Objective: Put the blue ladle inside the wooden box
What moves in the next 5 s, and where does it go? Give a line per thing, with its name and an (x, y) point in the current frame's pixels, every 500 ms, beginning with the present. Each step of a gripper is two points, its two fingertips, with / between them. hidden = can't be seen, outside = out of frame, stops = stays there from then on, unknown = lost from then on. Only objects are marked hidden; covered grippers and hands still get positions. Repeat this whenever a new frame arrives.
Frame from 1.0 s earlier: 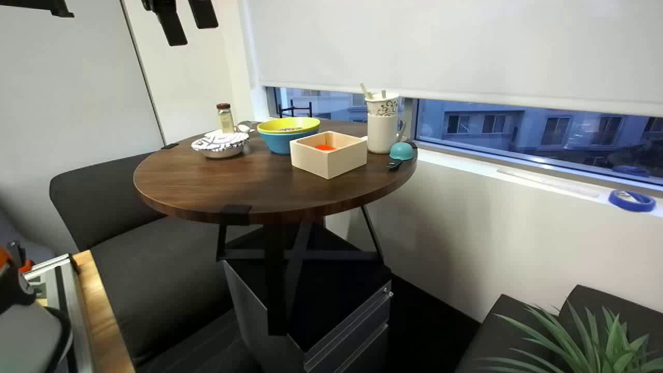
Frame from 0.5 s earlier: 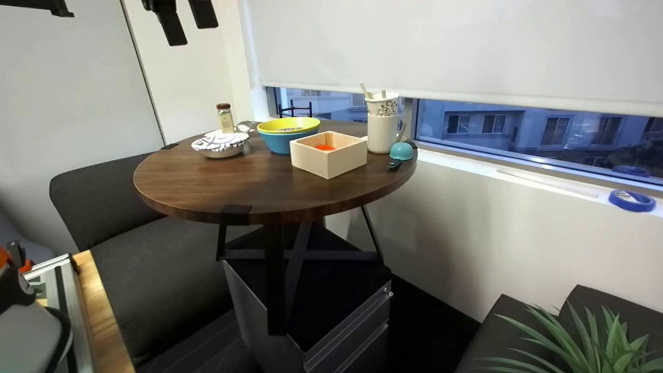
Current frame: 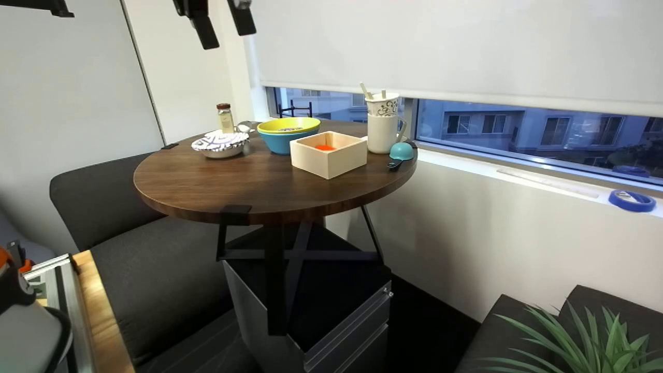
gripper: (253, 35)/(219, 49) (327, 76)/(287, 80) (374, 103)/(335, 103) (401, 118)/(362, 119) (404, 138)/(365, 137) (405, 137)/(365, 136) (399, 146)/(362, 142) (409, 153)/(371, 148) (401, 165)/(377, 161) (399, 170)/(386, 168) (400, 169)/(390, 168)

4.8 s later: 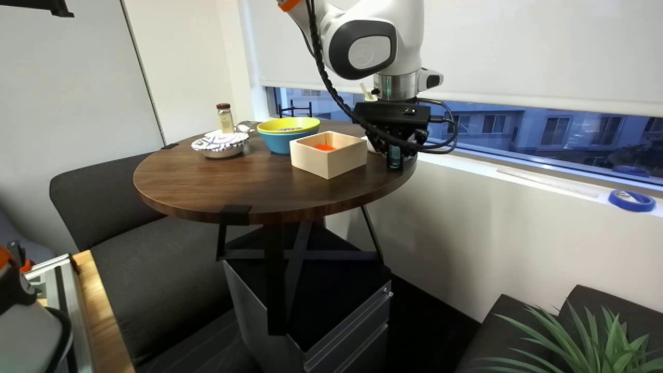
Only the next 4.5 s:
blue ladle: (401, 155) (398, 151) (382, 141) (365, 131) (353, 129) (344, 133) (335, 137) (333, 143) stops
gripper: (401, 170)/(389, 168) (398, 166)/(388, 165) (381, 153)/(371, 150) (368, 137)/(358, 135) (333, 134)/(323, 131) (324, 140)/(314, 137) (331, 147)/(321, 145) (340, 148)/(320, 144) (349, 119)/(311, 112) (341, 67)/(305, 64)

